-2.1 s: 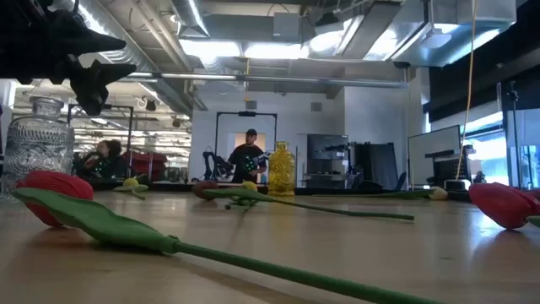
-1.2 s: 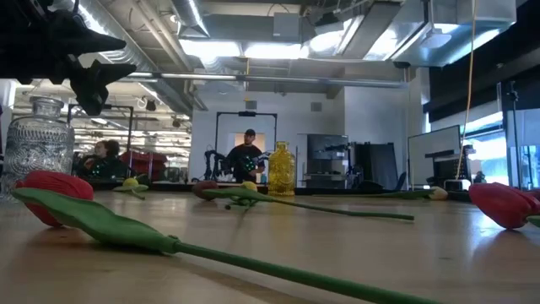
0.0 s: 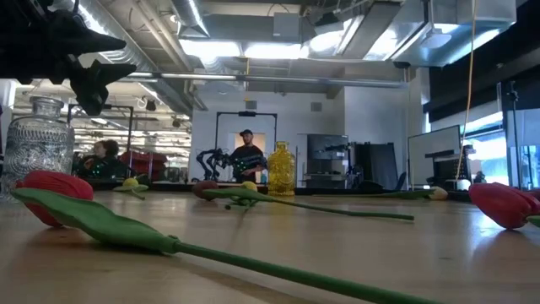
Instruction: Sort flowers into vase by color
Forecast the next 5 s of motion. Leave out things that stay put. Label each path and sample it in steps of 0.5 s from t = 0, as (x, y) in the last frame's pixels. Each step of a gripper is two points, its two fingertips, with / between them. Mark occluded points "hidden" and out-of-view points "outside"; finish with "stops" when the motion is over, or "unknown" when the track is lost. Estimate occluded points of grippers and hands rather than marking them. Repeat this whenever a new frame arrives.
yellow tulip: (130, 187) (130, 187) (130, 187) (130, 187) (130, 187) (130, 187) (130, 187) (131, 187) (159, 154) (224, 69) hidden
robot's left gripper: (137, 82)/(127, 63) (137, 82)/(127, 63) (139, 67)/(129, 46) outside (200, 45)/(209, 35) (170, 121)/(185, 119) (129, 168)/(145, 170) (129, 198)/(144, 197) (164, 189)/(165, 189) (233, 65)/(233, 65) outside

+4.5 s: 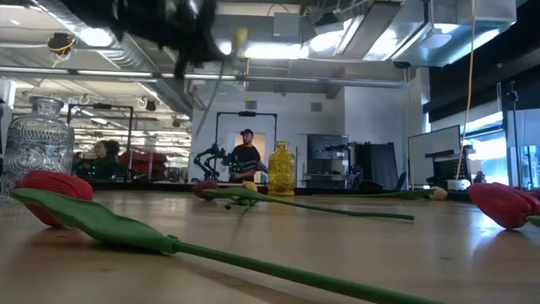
yellow tulip: (224, 69) hidden hidden hidden hidden hidden hidden (73, 26) (68, 41) (65, 47) (72, 54)
robot's left gripper: (233, 65)/(233, 65) outside outside outside outside outside outside outside outside (97, 23)/(92, 16) (73, 33)/(62, 16)
robot's right gripper: outside outside outside outside (447, 27)/(446, 30) outside outside outside outside outside/(282, 6) (282, 5)/(294, 34)

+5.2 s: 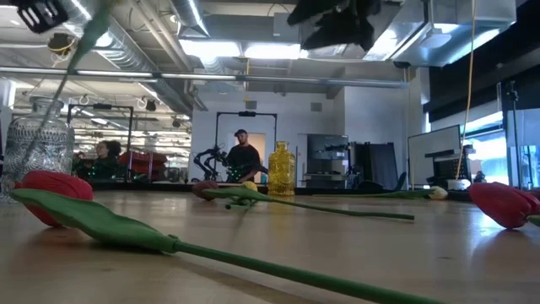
yellow tulip: (244, 197) (244, 197) (244, 197) (244, 197) (223, 202) (214, 203) (214, 203) (214, 203) (218, 200) (232, 117) hidden
red tulip: (274, 200) (273, 200) (272, 200) (271, 200) (320, 164) (350, 164) (368, 187) (386, 211) (304, 198) (298, 204) (298, 204)
robot's left gripper: (48, 4)/outside outside outside outside outside outside outside outside outside outside outside
robot's right gripper: (286, 27)/(300, 51) (254, 131)/(272, 145) (254, 187)/(268, 187) (251, 204)/(257, 205) (291, 115)/(292, 116) (351, 205)/(367, 206) (218, 134)/(247, 157) (228, 189)/(251, 201) (220, 201)/(230, 205) (217, 118)/(217, 119) outside

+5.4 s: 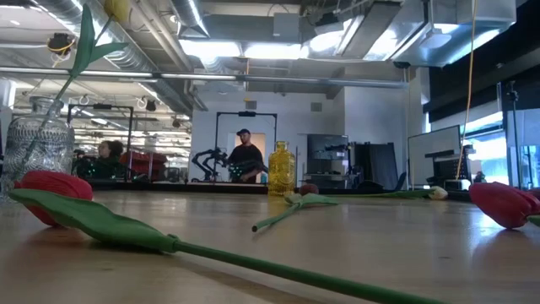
yellow tulip: hidden hidden hidden hidden (39, 24) (40, 30) (43, 41) (47, 51) (65, 52) stops
robot's left gripper: outside outside outside outside outside outside outside outside (0, 26)/outside outside outside

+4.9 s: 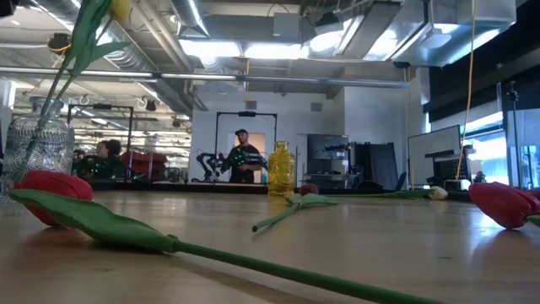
tulip with broad green leaves: hidden hidden hidden hidden hidden hidden (8, 24) hidden hidden (54, 38) (44, 43)
robot's left gripper: outside outside outside outside outside outside outside outside outside outside (54, 1)/outside
robot's right gripper: outside outside outside outside outside outside outside/(303, 5) outside/(303, 6) outside/(303, 6) outside/(301, 4) outside/(299, 3)

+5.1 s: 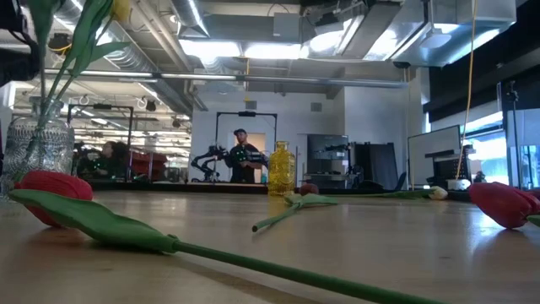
white tulip: (397, 194) (397, 194) (397, 194) (397, 194) (397, 194) (397, 194) (397, 194) (387, 182) (342, 118) hidden hidden
robot's left gripper: (48, 6)/outside (43, 17)/(26, 4) outside outside outside outside outside outside outside outside outside
robot's right gripper: outside/(300, 3) outside/(299, 14) (289, 59)/(304, 72) (317, 97)/(335, 107) (355, 155)/(374, 160) (384, 189)/(401, 189) (388, 199)/(402, 201) (394, 196)/(395, 196) (345, 134)/(346, 134) outside outside

